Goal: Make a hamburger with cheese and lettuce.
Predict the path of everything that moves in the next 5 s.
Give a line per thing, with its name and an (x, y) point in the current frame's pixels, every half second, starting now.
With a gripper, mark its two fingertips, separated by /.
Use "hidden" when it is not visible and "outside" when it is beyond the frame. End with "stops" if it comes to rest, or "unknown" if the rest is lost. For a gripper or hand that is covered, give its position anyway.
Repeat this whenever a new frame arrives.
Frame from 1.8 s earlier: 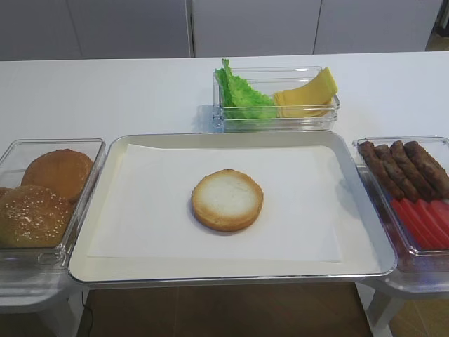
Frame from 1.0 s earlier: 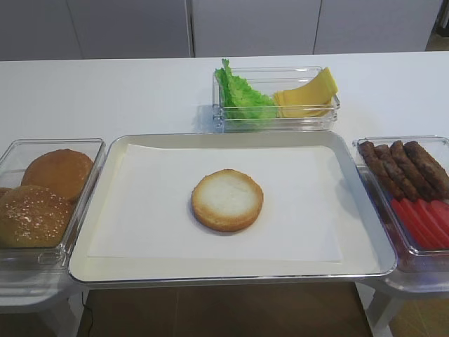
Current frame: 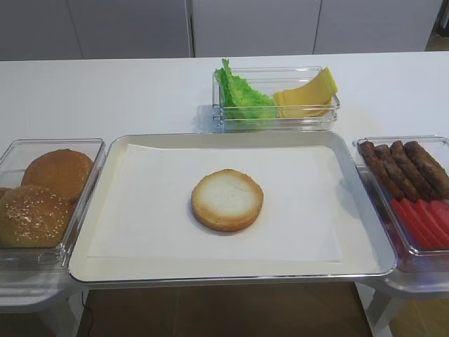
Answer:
green lettuce leaf: (246, 93) (246, 93) (246, 93) (246, 93) (246, 93) (246, 93) (246, 93) (246, 94) (247, 94) (242, 88) (236, 80)
robot's right gripper: outside outside outside outside outside/(332, 8) (219, 47)/(241, 53) (203, 53)/(224, 60) (208, 60)/(222, 64) (211, 63)/(224, 67) (217, 68)/(219, 69) (217, 53)/(218, 53)

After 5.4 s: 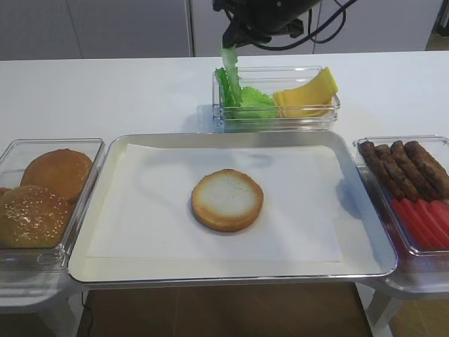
green lettuce leaf: (232, 75) (245, 94) (257, 112) (266, 130) (262, 144) (256, 158) (258, 157) (261, 156) (264, 155) (256, 157) (248, 161)
robot's right gripper: (215, 41)/(216, 41) outside (250, 7)/(251, 8) (237, 100)/(238, 100) (242, 108)/(243, 108) (243, 125)/(244, 125) (244, 121)/(245, 121) (248, 112)/(249, 112) (247, 126)/(248, 126) (235, 131)/(236, 131) (229, 137)/(230, 137)

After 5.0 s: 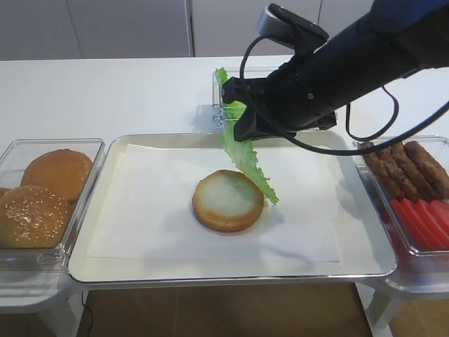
green lettuce leaf: (247, 161) (244, 166) (246, 179) (239, 189) (233, 191) stops
robot's right gripper: (229, 137)/(230, 137) (225, 138)/(226, 138) (219, 144)/(221, 145) (206, 145)/(231, 152) (231, 138)/(259, 142) (335, 126)/(367, 126) (432, 105)/outside outside outside stops

